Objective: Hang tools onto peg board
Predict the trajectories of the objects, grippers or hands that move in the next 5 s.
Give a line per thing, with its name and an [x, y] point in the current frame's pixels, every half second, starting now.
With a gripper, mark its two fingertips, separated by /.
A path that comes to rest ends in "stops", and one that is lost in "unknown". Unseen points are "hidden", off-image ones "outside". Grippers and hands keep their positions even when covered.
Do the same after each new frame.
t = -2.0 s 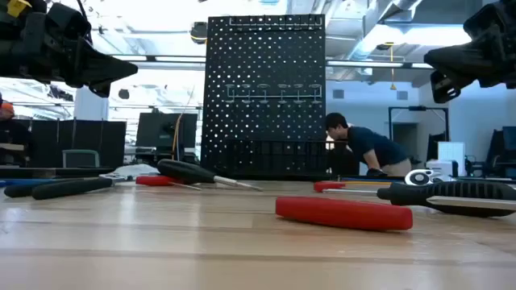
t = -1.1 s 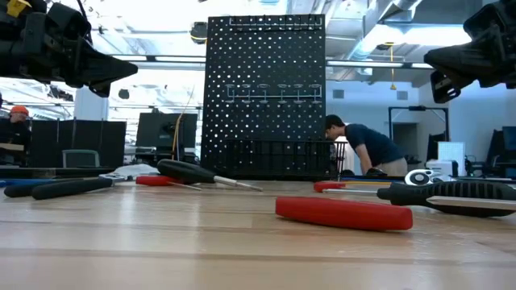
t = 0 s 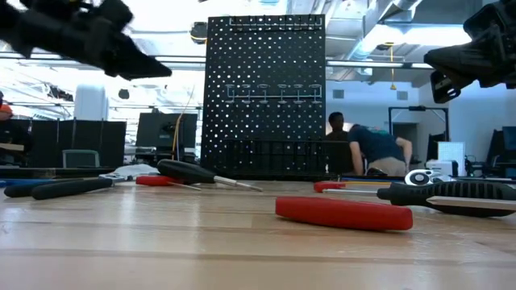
black-handled screwdriver: [202, 175] [202, 175] [202, 176] [210, 151] [209, 104] [210, 101] [211, 101] [211, 101] [220, 115] [226, 126] hidden
robot's left gripper: [170, 74]/[169, 74] [185, 134]/[172, 140] [181, 176]/[166, 185] [179, 151]/[173, 155] [169, 112]/[163, 113] [168, 109]/[163, 111] [169, 109]/[163, 111] [169, 110]/[163, 111] [168, 110]/[162, 112] [165, 115]/[159, 117] [215, 14]/[214, 9]
robot's right gripper: [417, 72]/[415, 74] [417, 72]/[415, 74] [417, 72]/[415, 74] [417, 72]/[415, 74] [413, 62]/[411, 64] [388, 47]/[387, 50] [277, 75]/[277, 77] [229, 111]/[232, 112] [230, 119]/[230, 119] [267, 103]/[267, 103] [273, 21]/[273, 22]

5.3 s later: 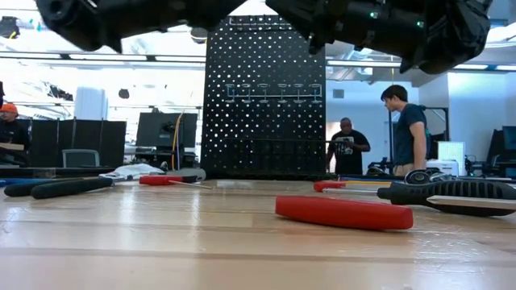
black-handled screwdriver: hidden hidden hidden [263, 52] [268, 40] [272, 30] [272, 29] [260, 19] [248, 10] [240, 5] [237, 8]
robot's left gripper: outside outside [277, 5]/[277, 5] [255, 79]/[255, 79] [260, 80]/[260, 81] [268, 71]/[267, 71] [266, 69]/[266, 69] [243, 56]/[244, 56] [239, 21]/[240, 21] [236, 22]/[237, 22] [232, 36]/[233, 36]
robot's right gripper: [265, 8]/[265, 9] [264, 11]/[264, 12] [260, 30]/[260, 32] [276, 28]/[278, 35] [260, 34]/[263, 37] outside/[275, 3] [274, 2]/[276, 7] [292, 23]/[301, 34] [286, 39]/[296, 46] stops

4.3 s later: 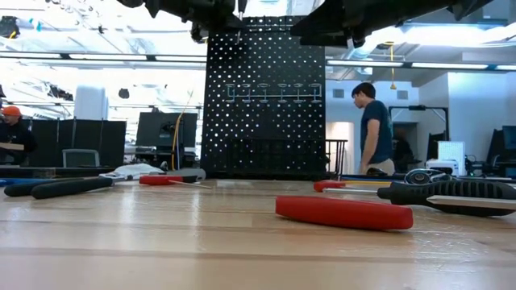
chrome ratchet wrench with black grip: [476, 183] [476, 183] [476, 183] [476, 183] [476, 183] [476, 183] [462, 176] [382, 116] [325, 93] [304, 116] [288, 135]
robot's left gripper: [238, 27]/[239, 26] [233, 33]/[234, 33] [225, 52]/[232, 49] [215, 76]/[221, 75] [215, 103]/[217, 103] [194, 129]/[193, 130] [194, 127]/[194, 128] [195, 125]/[195, 126] [188, 131]/[189, 133] stops
robot's right gripper: [287, 41]/[296, 48] [287, 42]/[296, 49] [287, 42]/[296, 49] [297, 74]/[302, 76] [402, 160]/[391, 161] [485, 192]/[477, 186] [470, 217]/[467, 215] [362, 124]/[362, 124] [274, 103]/[274, 102] [269, 126]/[269, 125] [274, 142]/[274, 139]

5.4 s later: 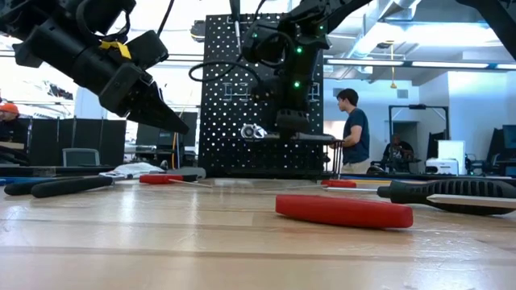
chrome ratchet wrench with black grip: [289, 136] [288, 170] stops
black-handled pliers: [69, 186] [69, 186] [69, 186] [79, 185] [113, 186] [153, 187] [193, 188] [247, 188] [270, 187] [271, 182] [270, 178]
small red screwdriver: [169, 181] [169, 181] [169, 181] [169, 181] [184, 181] [204, 181] [224, 181] stops
robot's left gripper: [186, 130]/[186, 131] [185, 130]/[185, 131] [126, 130]/[122, 132] [66, 176]/[63, 176] [169, 149]/[169, 149] [146, 204]/[145, 204] [172, 193]/[172, 193] [193, 199]/[193, 199] [253, 157]/[253, 157] [161, 147]/[161, 147] [160, 145]/[160, 145]
robot's right gripper: [276, 143]/[276, 140] [276, 144]/[275, 135] [247, 108]/[247, 102] [222, 123]/[224, 119] [223, 116]/[225, 113] [259, 190]/[254, 190] [223, 158]/[228, 157] [265, 179]/[266, 180] [278, 145]/[283, 144] [227, 158]/[240, 164] [249, 201]/[264, 195]

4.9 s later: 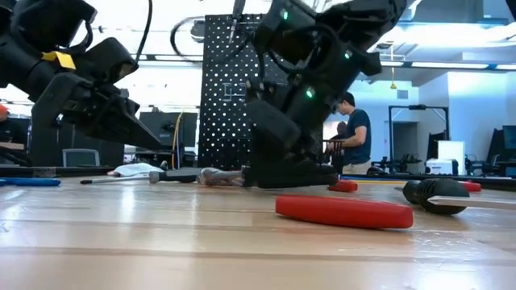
black-handled pliers: [270, 176] [270, 186] [263, 185] [271, 156] [278, 127] [282, 133] [285, 147] [288, 161] stops
gray-handled screwdriver: [153, 177] [153, 177] [153, 177] [153, 177] [153, 177] [153, 177] [153, 177] [153, 177] [153, 177] [164, 169] [193, 110]
robot's left gripper: [159, 146]/[159, 146] [161, 144]/[161, 144] [161, 144]/[161, 144] [161, 144]/[161, 144] [161, 142]/[161, 142] [161, 143]/[161, 143] [159, 146]/[159, 146] [148, 143]/[148, 143] [130, 166]/[132, 169] [128, 188]/[128, 188] [179, 131]/[179, 131]
robot's right gripper: [242, 196]/[259, 193] [261, 207]/[272, 202] [253, 199]/[259, 194] [251, 153]/[257, 149] [268, 123]/[272, 116] [275, 132]/[280, 122] [273, 124]/[278, 116] [270, 119]/[275, 117] [252, 132]/[257, 131] [252, 130]/[256, 130] [242, 111]/[244, 113]

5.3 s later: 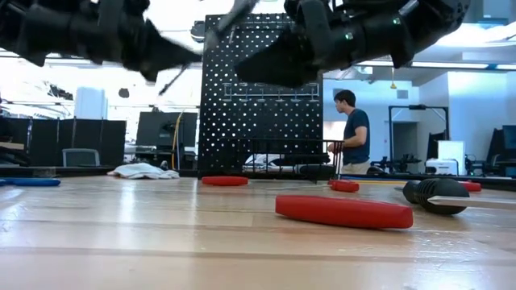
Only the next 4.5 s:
gray-handled screwdriver: [214, 37] [174, 2] hidden [176, 2] hidden [244, 2] [248, 4] [252, 6] [256, 8] [256, 11]
robot's left gripper: [199, 55]/[199, 55] outside outside outside [169, 54]/[164, 50] [166, 60]/[161, 56] stops
robot's right gripper: [232, 78]/[234, 83] [180, 39]/[188, 46] [159, 19]/[166, 25] [167, 29]/[168, 29] [228, 25]/[228, 25] [238, 28]/[238, 28] [246, 39]/[246, 39] [244, 49]/[244, 49] [247, 56]/[247, 56] [246, 56]/[250, 59]

